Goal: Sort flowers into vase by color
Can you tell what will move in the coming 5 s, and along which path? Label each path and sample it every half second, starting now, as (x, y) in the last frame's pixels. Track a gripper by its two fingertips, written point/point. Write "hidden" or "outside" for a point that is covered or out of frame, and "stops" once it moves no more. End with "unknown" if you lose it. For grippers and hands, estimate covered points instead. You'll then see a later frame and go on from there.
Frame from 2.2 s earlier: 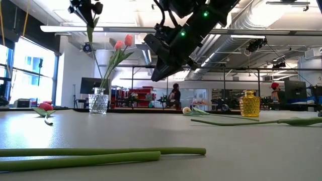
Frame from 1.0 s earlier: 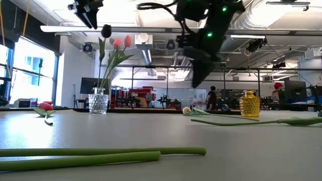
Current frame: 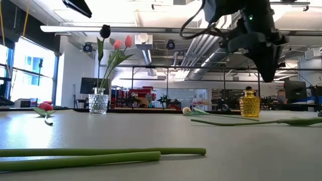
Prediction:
dark purple tulip: (282, 122) (282, 122) (282, 122) (282, 122) (282, 122) (282, 122) (282, 122) (282, 122) (281, 122) (279, 120) (263, 99)
robot's left gripper: (91, 18)/(91, 16) (96, 18)/(97, 16) (98, 19)/(97, 16) (104, 21)/(103, 18) (124, 6)/(124, 2) outside outside outside outside (130, 5)/(131, 1) outside
robot's right gripper: (270, 82)/(271, 82) (284, 80)/(287, 79) (285, 76)/(297, 76) (286, 73)/(311, 73) (280, 64)/(303, 63) (257, 76)/(279, 75) (280, 78)/(288, 73) outside outside/(321, 115) (318, 124)/(306, 121) outside

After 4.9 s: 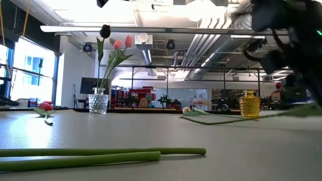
dark purple tulip: (278, 114) (205, 42) (165, 10) (148, 7) (143, 8) (136, 11) (119, 9) (103, 9) (102, 19) (105, 32) (108, 46)
robot's left gripper: (130, 0)/outside outside outside (153, 3)/(151, 2) (153, 5)/(152, 5) (149, 9)/(149, 9) outside outside (109, 14)/(109, 14) (105, 33)/(105, 33) (111, 43)/(111, 43)
robot's right gripper: outside (212, 27)/(212, 27) outside outside outside outside outside outside outside outside outside

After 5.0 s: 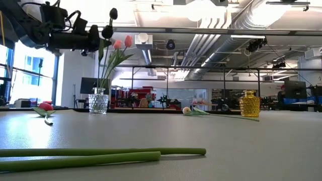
dark purple tulip: (108, 46) (106, 54) (105, 57) (107, 62) stops
cream tulip: (206, 114) (206, 114) (206, 114) (206, 114) (206, 114) (206, 114) (202, 80) (210, 46) (223, 47) (231, 49) (230, 57)
robot's left gripper: (111, 43)/(111, 43) (107, 56)/(107, 56) (103, 63)/(106, 61) (98, 60)/(104, 57) (93, 43)/(98, 39) (92, 47)/(96, 43) (93, 48)/(97, 43) (100, 40)/(102, 35) (101, 32)/(103, 27) (105, 37)/(108, 33) (110, 39)/(112, 34)
robot's right gripper: outside outside (202, 28)/(209, 35) (205, 69)/(213, 72) (203, 110)/(210, 112) (206, 118)/(207, 118) (202, 83)/(202, 83) (207, 41)/(207, 41) (221, 49)/(221, 49) (231, 50)/(231, 50) (230, 58)/(230, 58)

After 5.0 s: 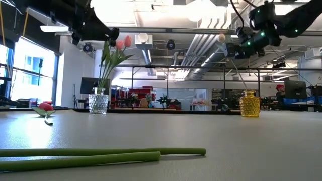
cream tulip: (230, 57) (235, 66) (237, 69) stops
red tulip: (45, 111) (45, 111) (45, 111) (45, 111) (46, 111) (65, 102) (125, 54) (164, 27) (174, 26) (173, 27) (213, 31)
robot's left gripper: (110, 39)/(112, 34) (108, 41)/(110, 36) (98, 66)/(103, 61) (65, 96)/(75, 94) (45, 115)/(56, 115) (51, 118)/(52, 118) (139, 41)/(139, 41) (170, 24)/(170, 24) (180, 19)/(180, 19) (180, 19)/(180, 19) (175, 27)/(176, 23)
robot's right gripper: (230, 58)/(230, 58) (234, 69)/(235, 69) (238, 61)/(242, 62) (236, 46)/(240, 48) (231, 46)/(235, 50) (229, 46)/(232, 49) (223, 34)/(223, 40) (202, 21)/(202, 28) (180, 7)/(180, 16) (178, 13)/(178, 16) (209, 35)/(209, 35)

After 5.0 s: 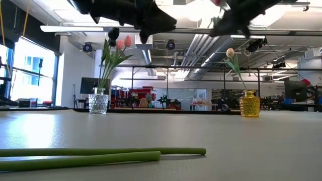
red tulip: (213, 31) (239, 35) (255, 35) (249, 52) (245, 60) (244, 63) (245, 66) stops
red tulip: (98, 152) (98, 152) (98, 152) (98, 152) (98, 152) (98, 152) (98, 152) (98, 152) (104, 157) stops
robot's left gripper: (175, 27)/(176, 23) (169, 29)/(170, 25) (168, 33)/(169, 28) (155, 31)/(156, 26) (129, 30)/(131, 25) (98, 46)/(99, 40) (34, 54)/(31, 47) outside outside outside outside
robot's right gripper: (209, 35)/(209, 35) (237, 39)/(237, 39) (256, 37)/(256, 37) (249, 53)/(250, 53) (241, 42)/(252, 45) (232, 18)/(240, 25) (208, 11)/(208, 23) (190, 24)/(189, 36) (201, 29)/(203, 42) (204, 4)/(208, 24) (223, 5)/(229, 32)

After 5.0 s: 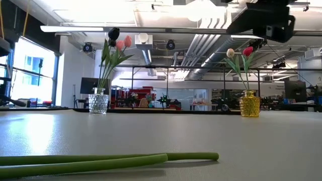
red tulip: (105, 158) (105, 158) (104, 157) (118, 83) (133, 29) (162, 26) (169, 36) (188, 53) (209, 42) (227, 40) (237, 48)
robot's left gripper: outside outside outside (26, 81)/(24, 82) (140, 32)/(140, 32) (164, 16)/(164, 16) (166, 17)/(166, 17) (164, 13)/(164, 13) (146, 12)/(146, 12) (138, 14)/(138, 14) (134, 32)/(134, 32)
robot's right gripper: (223, 5)/(229, 32) (226, 2)/(231, 31) (227, 6)/(231, 34) (205, 2)/(213, 30) outside/(174, 10) (167, 23)/(172, 41) (166, 34)/(167, 39) (177, 61)/(177, 61) (203, 40)/(203, 40) (220, 42)/(220, 42) (233, 51)/(233, 51)

